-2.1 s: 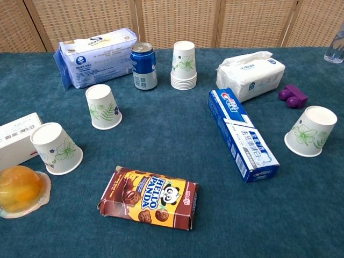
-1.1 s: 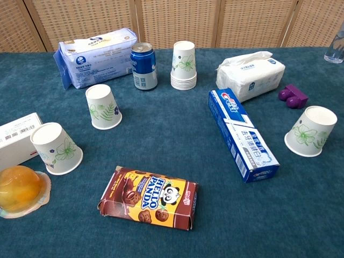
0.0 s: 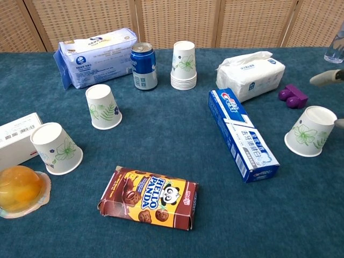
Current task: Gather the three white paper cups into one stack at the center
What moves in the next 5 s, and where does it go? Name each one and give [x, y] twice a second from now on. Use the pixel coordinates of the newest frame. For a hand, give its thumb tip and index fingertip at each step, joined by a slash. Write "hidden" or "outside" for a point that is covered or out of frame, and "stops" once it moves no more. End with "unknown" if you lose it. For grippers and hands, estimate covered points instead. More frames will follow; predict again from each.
white paper cup: [311, 132] [311, 132] [311, 132] [313, 133] [313, 127] [311, 117] [280, 117] [244, 133] [214, 131] [197, 134] [195, 137]
right robot hand: [336, 123]/[311, 81] [316, 132]/[292, 94] [312, 137]/[287, 98] [321, 138]/[298, 110] [321, 131]/[302, 112] [320, 119]/[300, 99] [289, 120]/[266, 99] [252, 135]/[230, 114] [220, 133]/[200, 114] [201, 137]/[182, 119] [200, 140]/[178, 119]

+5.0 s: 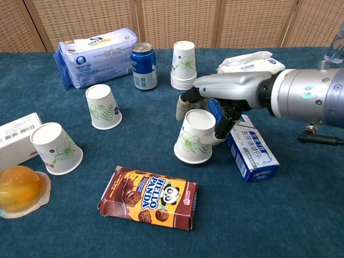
white paper cup: [57, 149] [57, 149] [57, 149] [57, 149] [57, 149] [57, 149] [57, 149] [57, 150] [57, 151] [56, 150] [59, 137]
left robot hand: outside outside outside outside [0, 134]/[17, 83] [13, 143]/[34, 94] [34, 158]/[62, 111] [43, 158]/[72, 120] [44, 153]/[70, 126] [45, 153]/[71, 127] [49, 138]/[71, 117]
right robot hand: [200, 140]/[178, 119] [221, 138]/[188, 97] [257, 66]/[238, 26] [303, 37]/[293, 0] [325, 36]/[321, 0] outside outside outside outside outside outside

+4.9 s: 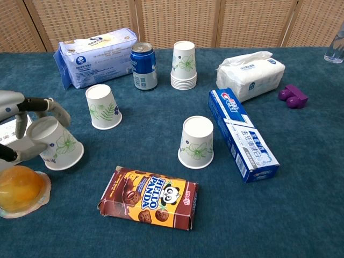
white paper cup: [56, 144] [73, 109] [115, 97] [163, 94] [187, 103] [188, 122] [189, 122] [190, 121] [194, 131] [196, 138] [196, 139]
left robot hand: [46, 146]/[67, 125] [61, 109]/[84, 87] [105, 96]/[126, 74] [154, 91]/[176, 69] [179, 101]/[202, 80] [176, 122]/[209, 88] [141, 104]/[174, 61] [147, 109]/[180, 67] [167, 109]/[200, 68] [148, 109]/[181, 66] [84, 99]/[115, 59]

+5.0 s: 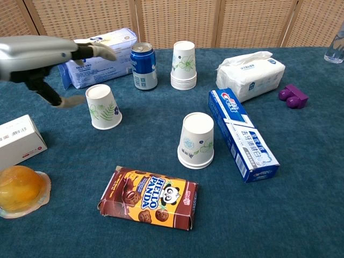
white paper cup: [103, 107] [103, 107] [103, 107] [109, 106] [133, 89] [168, 81] [196, 98] [192, 107] [197, 128] [197, 136] [197, 136]
left robot hand: [84, 99]/[115, 59] [60, 105]/[88, 69] [84, 112]/[109, 78] [101, 107]/[120, 88] [124, 87]/[143, 69] [157, 77]/[180, 58] [187, 95]/[211, 77] [182, 104]/[207, 87] [169, 113]/[207, 75] [120, 98]/[156, 56] [33, 69]/[59, 16]

